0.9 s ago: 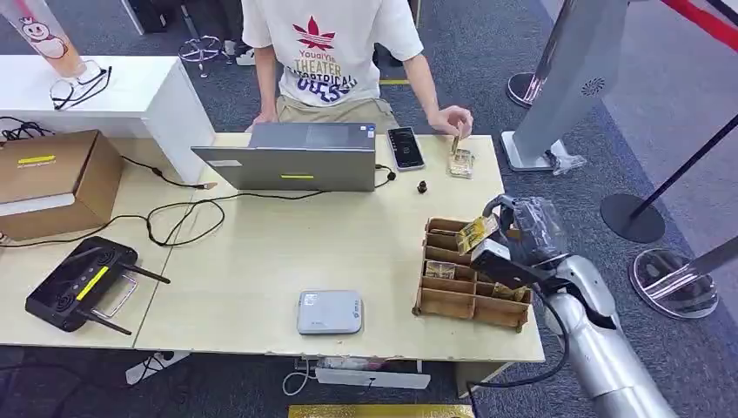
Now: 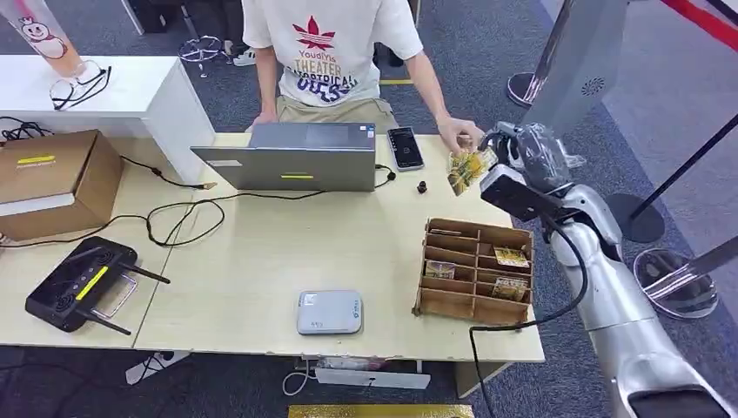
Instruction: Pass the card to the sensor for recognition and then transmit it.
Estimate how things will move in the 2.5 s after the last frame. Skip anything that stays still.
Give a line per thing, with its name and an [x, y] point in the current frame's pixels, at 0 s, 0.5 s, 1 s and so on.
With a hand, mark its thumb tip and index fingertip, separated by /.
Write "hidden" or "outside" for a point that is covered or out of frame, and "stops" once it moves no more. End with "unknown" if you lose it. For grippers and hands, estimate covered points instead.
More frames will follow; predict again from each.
yellow card: [468, 170] [433, 143] [415, 126] [409, 117] [398, 111] [366, 119]
robot hand: [481, 173]/[481, 148] [442, 143]/[445, 119] [423, 133]/[430, 96] [417, 137]/[430, 77] [410, 151]/[429, 71] [393, 202]/[421, 117]
human hand on the left: [274, 125]/[258, 132] [274, 124]/[258, 131] [284, 120]/[270, 128] [299, 114]/[291, 124] [313, 111]/[307, 122] [318, 115]/[311, 128]
human hand on the right: [457, 150]/[473, 147] [415, 118]/[432, 125] [399, 105]/[415, 116] [400, 106]/[412, 114] [395, 108]/[404, 115] [361, 115]/[374, 124]

